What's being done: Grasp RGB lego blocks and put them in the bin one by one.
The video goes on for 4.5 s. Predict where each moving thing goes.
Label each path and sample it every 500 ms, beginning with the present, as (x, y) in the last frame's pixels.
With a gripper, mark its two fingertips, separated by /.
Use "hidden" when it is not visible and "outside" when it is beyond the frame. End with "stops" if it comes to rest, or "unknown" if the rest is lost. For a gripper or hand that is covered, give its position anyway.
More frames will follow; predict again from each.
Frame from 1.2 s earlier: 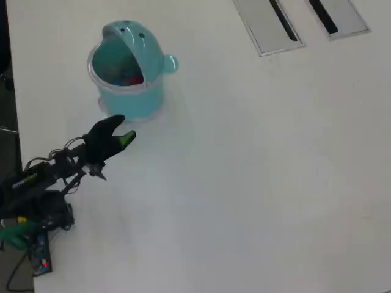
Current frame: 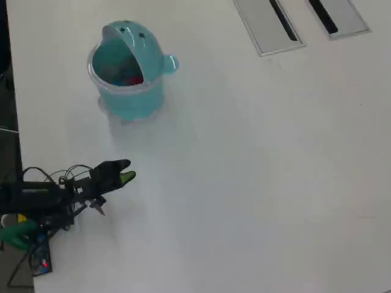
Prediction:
gripper: (132, 160)/(135, 168) (127, 166)/(130, 173) (126, 168)/(129, 176) (131, 178)/(129, 186) (131, 184)/(126, 192) stops

